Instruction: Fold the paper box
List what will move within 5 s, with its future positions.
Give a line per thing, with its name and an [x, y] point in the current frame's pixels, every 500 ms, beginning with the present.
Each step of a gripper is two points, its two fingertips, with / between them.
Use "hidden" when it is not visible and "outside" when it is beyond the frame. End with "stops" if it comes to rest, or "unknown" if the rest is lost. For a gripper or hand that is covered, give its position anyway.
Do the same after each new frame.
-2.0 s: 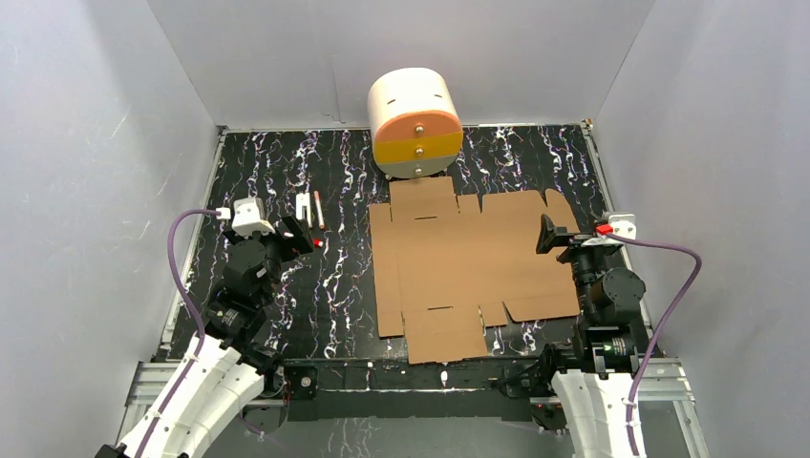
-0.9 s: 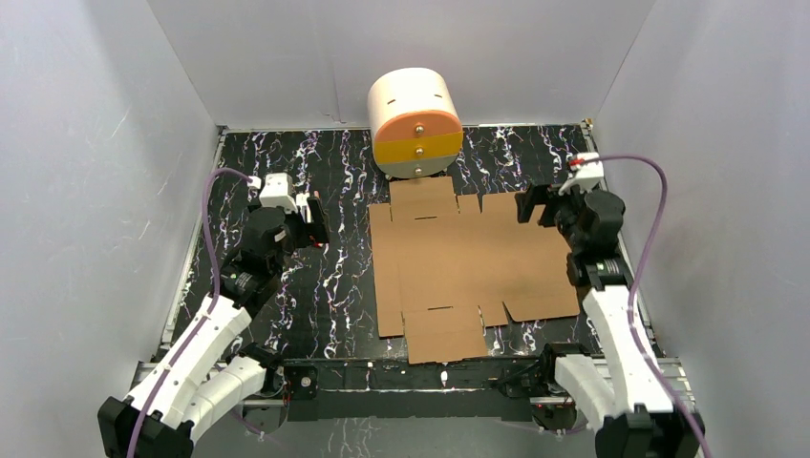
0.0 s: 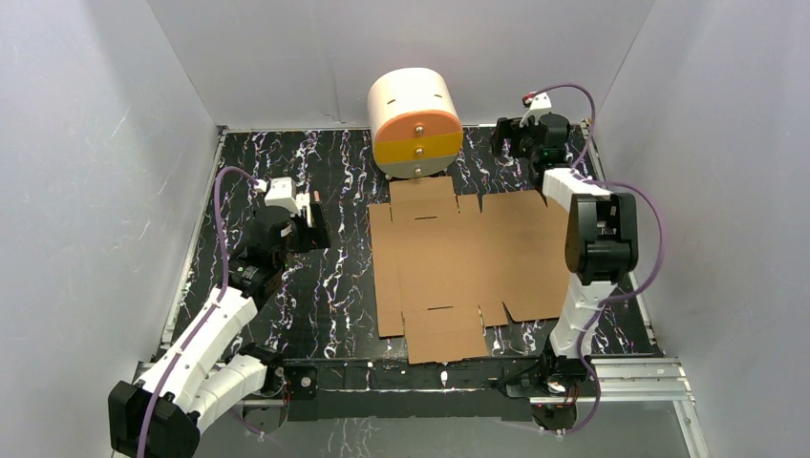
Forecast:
flat brown cardboard box blank: [473, 263] [473, 263] [473, 263] [473, 263] [473, 263] [473, 263] [473, 263] [475, 262] [483, 260] [490, 258] [492, 257]
round cabinet with colored drawers: [415, 123] [413, 123] [378, 125] [338, 128] stops
robot's left gripper: [291, 227]/[327, 224] [293, 228]/[329, 225] [294, 230]/[330, 227] [295, 228]/[330, 225] [316, 243]/[344, 234] [349, 280]/[375, 268] [359, 305]/[382, 294] [369, 296]/[379, 292] [376, 288]/[383, 285] [387, 235]/[393, 234] [369, 245]/[396, 244]
robot's right gripper: [492, 138]/[521, 134] [459, 123]/[487, 114] [423, 129]/[447, 115] [384, 137]/[405, 120] [410, 150]/[436, 134] [442, 218]/[470, 204] [451, 247]/[479, 237] [450, 250]/[478, 240] [452, 248]/[480, 237] [456, 249]/[484, 237] [457, 252]/[486, 240]

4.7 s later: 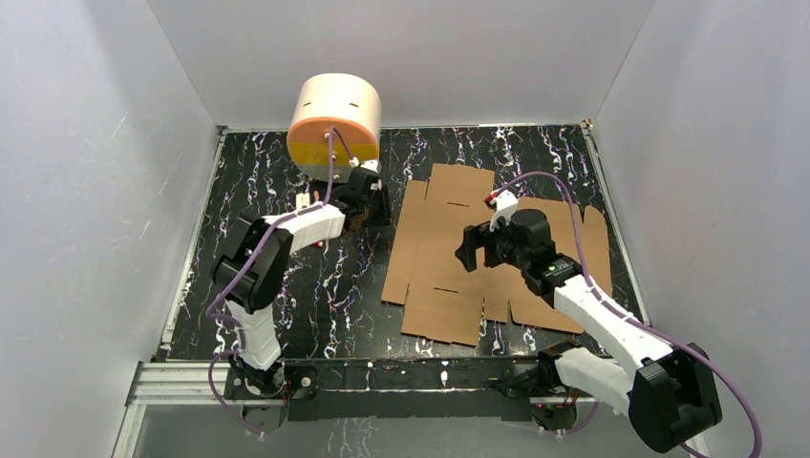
flat brown cardboard box blank: [492, 257] [492, 257] [492, 257] [492, 257] [490, 252] [491, 244] [489, 241] [487, 239] [487, 239] [485, 241] [480, 246]
robot's left gripper: [383, 220]/[393, 219] [367, 264]/[398, 265] [366, 294]/[401, 301] [372, 290]/[407, 299] [365, 280]/[396, 291] [357, 227]/[387, 233] [348, 220]/[381, 217] [356, 269]/[380, 254] [375, 264]/[389, 247] [386, 255]/[389, 250] [379, 248]/[380, 248]

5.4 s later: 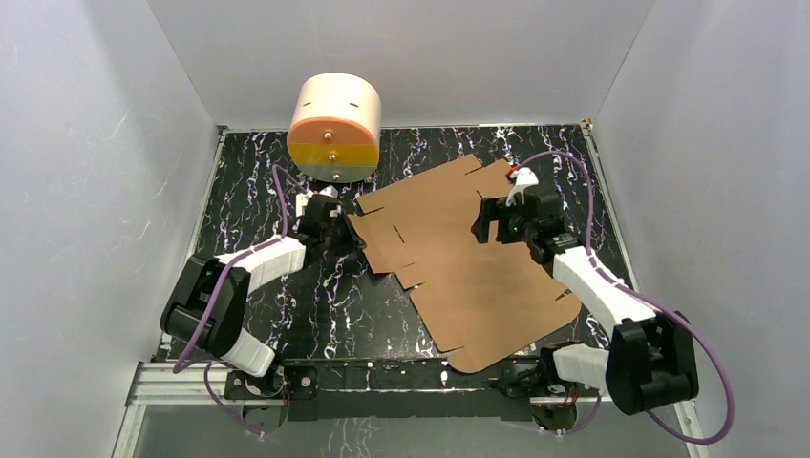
flat brown cardboard box blank: [470, 259] [461, 269] [460, 270] [452, 276] [445, 282] stops
robot's left gripper: [362, 244]/[363, 243] [358, 244]/[359, 244] [357, 245]/[359, 245] [353, 239]/[355, 239] [351, 240]/[353, 240] [353, 239]/[355, 239] [348, 240]/[356, 238] [332, 223]/[349, 218] [326, 225]/[344, 219] [323, 226]/[342, 221] [328, 221]/[346, 215]
robot's right gripper: [473, 227]/[504, 224] [515, 192]/[542, 199] [517, 197]/[537, 203] [521, 212]/[524, 214] [514, 222]/[515, 222] [513, 231]/[516, 232] [512, 242]/[516, 242] [507, 219]/[530, 223] [511, 205]/[530, 209] [511, 218]/[511, 218] [511, 211]/[511, 211]

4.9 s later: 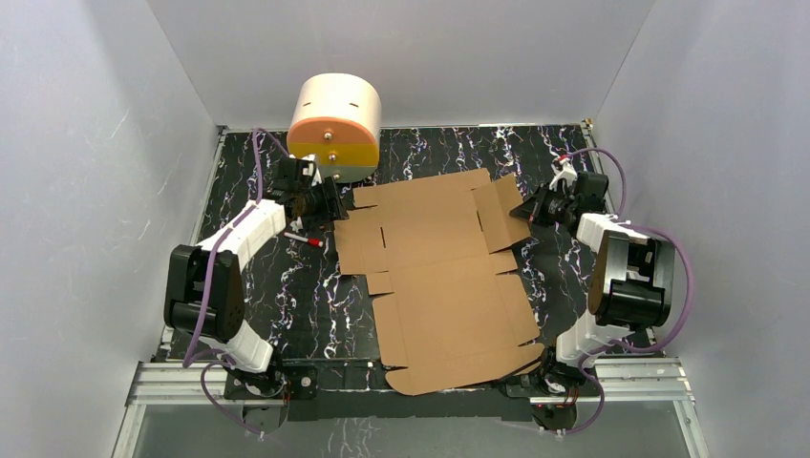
flat brown cardboard box blank: [443, 278] [434, 273] [426, 302] [422, 312] stops
robot's left gripper: [328, 222]/[346, 216] [323, 215]/[342, 209] [325, 216]/[344, 210] [332, 225]/[350, 217] [328, 230]/[345, 220] [337, 226]/[353, 215] [347, 218]/[354, 213] [365, 213]/[374, 210] [353, 221]/[362, 219] [355, 219]/[356, 219] [354, 213]/[355, 213]
robot's right gripper: [512, 211]/[512, 211] [507, 198]/[507, 198] [500, 231]/[500, 231] [495, 240]/[506, 244] [478, 206]/[491, 209] [460, 211]/[472, 214] [460, 211]/[472, 214] [459, 210]/[471, 213] [460, 209]/[474, 211] [471, 203]/[486, 207] [468, 207]/[481, 211]

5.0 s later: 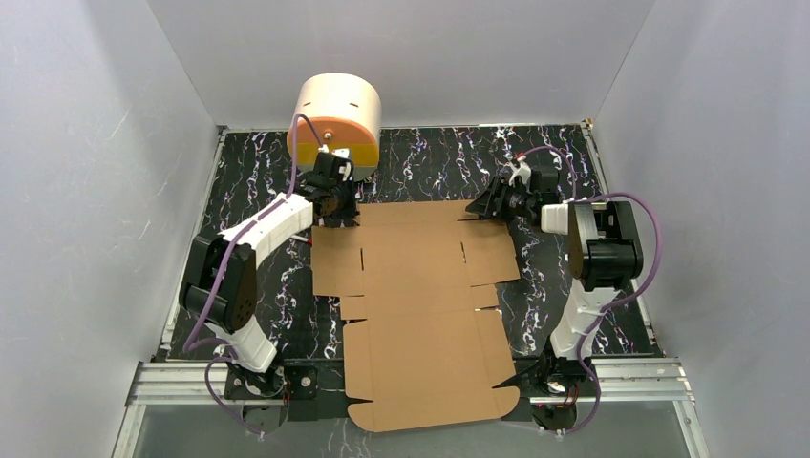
robot's left gripper: [354, 213]/[355, 213] [355, 215]/[357, 215] [361, 212]/[362, 212] [366, 215]/[367, 214] [360, 211]/[370, 210] [319, 231]/[335, 225] [319, 266]/[334, 258] [325, 269]/[339, 262] [308, 263]/[324, 256] [323, 267]/[327, 265] [340, 242]/[342, 242]
robot's right gripper: [468, 207]/[480, 211] [469, 208]/[472, 209] [463, 205]/[465, 205] [460, 205]/[463, 205] [459, 207]/[472, 204] [479, 221]/[501, 220] [507, 247]/[531, 255] [503, 252]/[515, 256] [502, 249]/[512, 253] [502, 251]/[509, 253] [499, 241]/[505, 241]

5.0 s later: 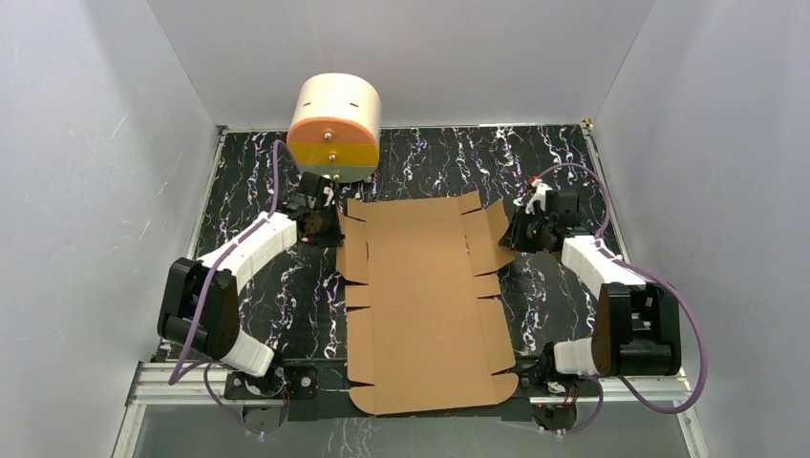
flat brown cardboard box blank: [425, 302] [432, 295] [432, 294] [432, 292] [432, 292] [432, 292] [433, 292] [438, 291] stops
robot's left gripper: [339, 243]/[342, 243] [357, 228]/[359, 228] [343, 230]/[356, 229] [317, 247]/[335, 241] [338, 278]/[354, 269] [349, 285]/[364, 276] [354, 286]/[366, 280] [368, 275]/[379, 271] [387, 277]/[399, 274] [382, 269]/[399, 268] [335, 226]/[352, 221]
robot's right gripper: [499, 242]/[506, 243] [489, 225]/[496, 224] [492, 230]/[507, 230] [502, 243]/[532, 246] [489, 267]/[517, 272] [486, 277]/[509, 283] [487, 278]/[505, 282] [484, 270]/[499, 272] [475, 269]/[490, 270] [472, 264]/[494, 264] [469, 247]/[498, 242]

